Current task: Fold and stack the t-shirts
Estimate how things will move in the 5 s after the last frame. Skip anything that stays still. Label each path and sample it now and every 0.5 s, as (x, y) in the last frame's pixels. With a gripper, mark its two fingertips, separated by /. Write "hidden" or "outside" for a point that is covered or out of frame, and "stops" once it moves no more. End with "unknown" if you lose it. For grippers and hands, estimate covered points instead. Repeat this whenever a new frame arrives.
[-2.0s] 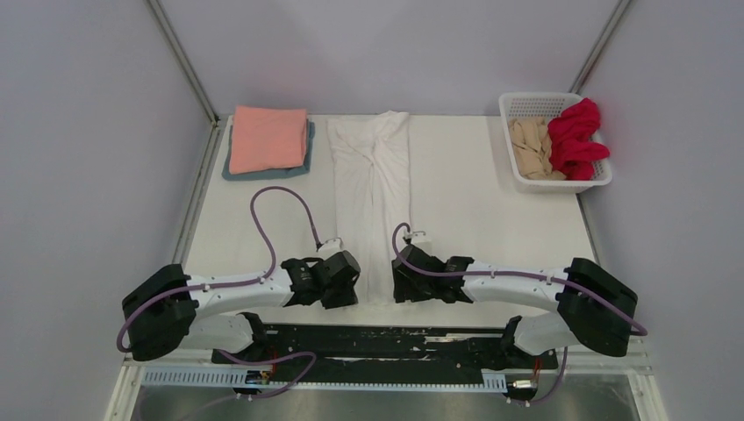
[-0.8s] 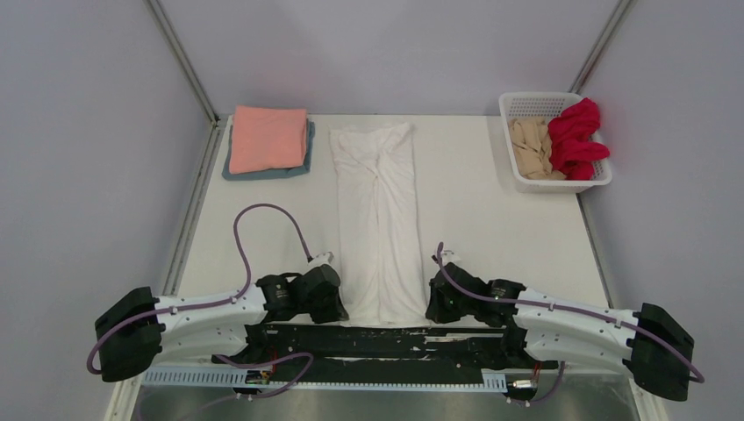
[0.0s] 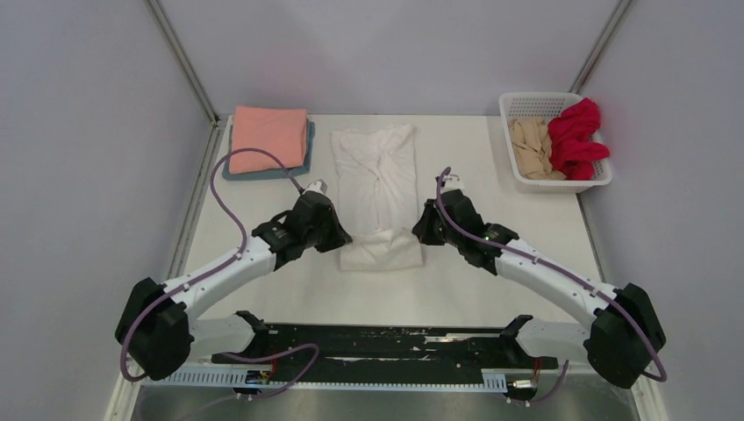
white t-shirt: (377, 198) (377, 190) stops
robot's left gripper: (349, 238)/(349, 238) (346, 202)/(346, 202) (347, 189)/(347, 188) (342, 193)/(355, 187) (337, 199)/(363, 188) (334, 219)/(359, 208) (342, 206)/(367, 195) (353, 197)/(378, 187) (341, 167)/(365, 155) (323, 195)/(349, 183) (336, 246)/(352, 238)
robot's right gripper: (414, 229)/(415, 229) (417, 190)/(417, 190) (417, 180)/(417, 180) (410, 177)/(421, 177) (403, 177)/(429, 177) (384, 212)/(406, 213) (394, 232)/(418, 232) (384, 199)/(409, 199) (386, 167)/(412, 167) (401, 188)/(428, 191) (411, 230)/(429, 238)

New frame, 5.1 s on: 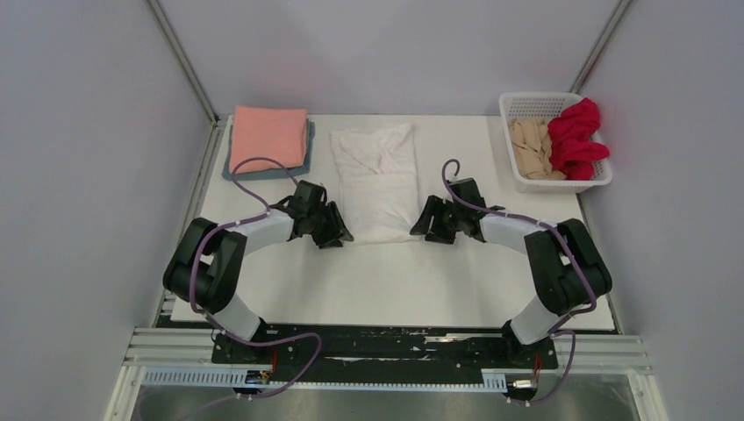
white t-shirt: (378, 185) (382, 191) (385, 246) (382, 237) (377, 228) (379, 225) (380, 223) (381, 222) stops
robot's left gripper: (342, 244)/(352, 238) (350, 244)/(350, 244) (348, 292)/(348, 292) (335, 239)/(335, 239) (341, 195)/(341, 195) (345, 185)/(345, 185) (333, 175)/(359, 165) (357, 189)/(380, 178) (353, 189)/(376, 178) (349, 197)/(372, 188) (348, 239)/(371, 230)
robot's right gripper: (411, 232)/(425, 237) (414, 247)/(414, 247) (418, 301)/(419, 302) (419, 248)/(420, 248) (427, 215)/(428, 216) (424, 202)/(426, 203) (412, 181)/(436, 192) (394, 190)/(413, 200) (399, 183)/(419, 194) (398, 201)/(417, 206) (405, 236)/(424, 246)

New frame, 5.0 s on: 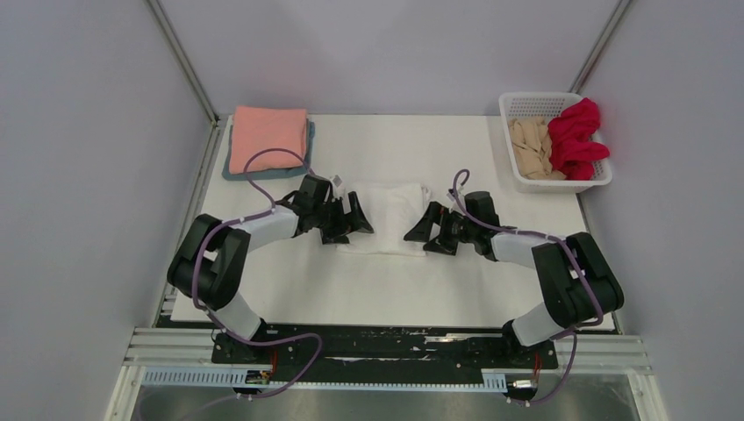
white t-shirt: (384, 217) (384, 217) (375, 209) (366, 200) (335, 170) (293, 130) (283, 112) (277, 109) (271, 131) (268, 136) (267, 136)
robot's left gripper: (348, 239)/(371, 230) (320, 214)/(347, 204) (349, 210)/(362, 207) (354, 194)/(354, 194) (315, 145)/(315, 145) (287, 102)/(287, 102) (278, 86)/(278, 86) (273, 79)/(273, 79) (256, 105)/(256, 105) (227, 115)/(257, 117) (243, 124)/(274, 113)
robot's right gripper: (406, 236)/(424, 245) (434, 216)/(461, 225) (450, 218)/(480, 227) (463, 220)/(495, 230) (463, 226)/(494, 236) (464, 226)/(496, 237) (466, 227)/(498, 238) (466, 228)/(499, 239) (468, 227)/(501, 239) (471, 227)/(503, 238) (469, 221)/(501, 232)

